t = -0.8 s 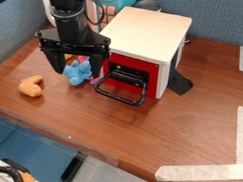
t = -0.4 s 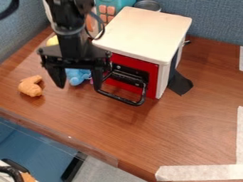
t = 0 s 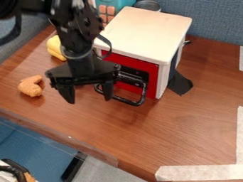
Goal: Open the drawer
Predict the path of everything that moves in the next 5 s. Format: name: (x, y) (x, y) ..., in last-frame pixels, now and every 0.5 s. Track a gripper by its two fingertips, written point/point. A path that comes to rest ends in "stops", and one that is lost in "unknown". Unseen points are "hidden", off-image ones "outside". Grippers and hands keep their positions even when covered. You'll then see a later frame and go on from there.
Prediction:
red-fronted drawer with black handle: (139, 56) (139, 56) (139, 56) (139, 56) (139, 56) (139, 56) (139, 56) (138, 57) (137, 60) (133, 68) (129, 76)
black robot gripper: (72, 103)/(108, 100) (81, 113)/(114, 101) (90, 119)/(118, 101) (96, 118)/(122, 100) (104, 116)/(124, 99) (111, 114)/(125, 100) (119, 112)/(127, 100) (120, 112)/(125, 103) (118, 117)/(123, 109) (113, 128)/(118, 119) (108, 138)/(114, 128)

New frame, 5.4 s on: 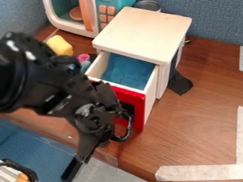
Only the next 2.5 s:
red-fronted drawer with black handle: (125, 82) (123, 86) (122, 88) stops
black robot gripper: (104, 146)/(110, 136) (100, 150)/(107, 140) (99, 152)/(106, 142) (92, 147)/(109, 133) (86, 142)/(113, 124) (79, 136)/(117, 115)

